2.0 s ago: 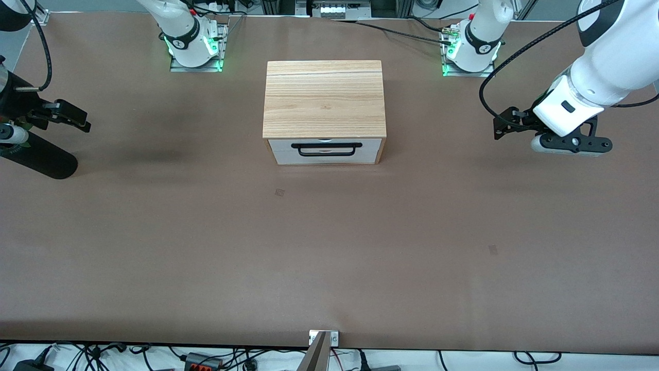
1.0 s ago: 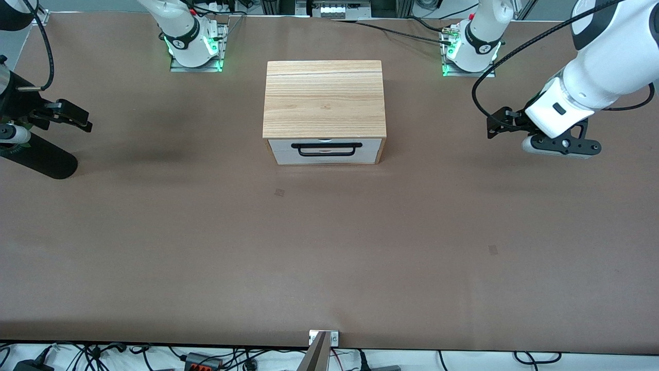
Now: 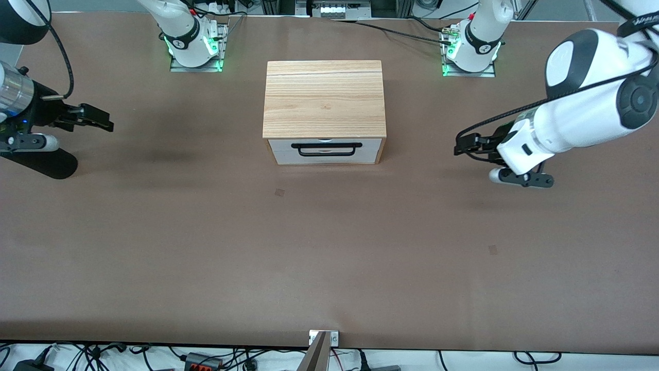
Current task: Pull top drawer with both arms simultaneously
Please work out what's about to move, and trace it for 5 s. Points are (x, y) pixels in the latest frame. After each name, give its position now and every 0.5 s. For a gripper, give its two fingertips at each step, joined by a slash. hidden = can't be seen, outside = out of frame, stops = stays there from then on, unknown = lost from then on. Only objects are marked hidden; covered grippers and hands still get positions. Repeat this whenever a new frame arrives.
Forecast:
robot's left gripper: (455, 151)/(486, 156) (422, 159)/(447, 163) (398, 169)/(413, 178) (378, 169)/(384, 179) (366, 157)/(366, 169) (357, 149)/(356, 160) (349, 146)/(348, 154) (346, 146)/(345, 151) (345, 148)/(345, 151) (345, 149)/(344, 151) (344, 154)/(343, 156)
robot's right gripper: (75, 128)/(111, 128) (127, 143)/(158, 139) (201, 163)/(226, 157) (247, 171)/(267, 163) (279, 177)/(287, 167) (303, 172)/(305, 160) (306, 160)/(306, 148) (310, 152)/(310, 147) (309, 152)/(309, 150) stops

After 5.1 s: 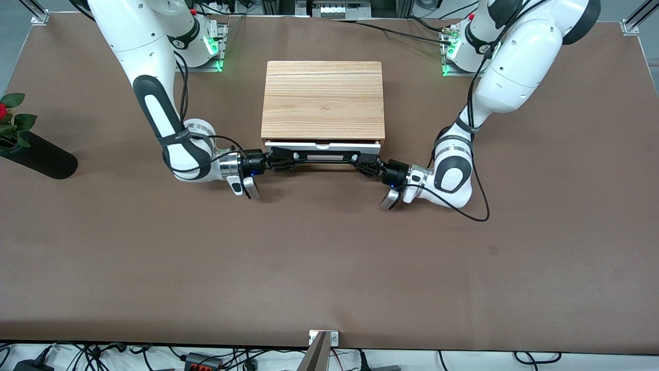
white-front top drawer with black handle: (323, 116) (321, 129) (321, 139) (323, 145) (324, 150) stops
robot's left gripper: (343, 156)/(343, 159) (345, 169)/(345, 172) (347, 178)/(346, 181) (348, 178)/(347, 185) (355, 182)/(353, 195) (359, 185)/(357, 200) (372, 194)/(376, 213) (406, 200)/(419, 224) (447, 189)/(473, 209) (487, 177)/(524, 184) (502, 169)/(539, 174)
robot's right gripper: (307, 158)/(307, 156) (304, 171)/(304, 169) (304, 181)/(305, 178) (306, 184)/(306, 181) (305, 202)/(307, 196) (284, 211)/(294, 196) (241, 218)/(263, 202) (165, 202)/(194, 187) (77, 174)/(114, 164) (38, 141)/(80, 134) (42, 134)/(82, 134)

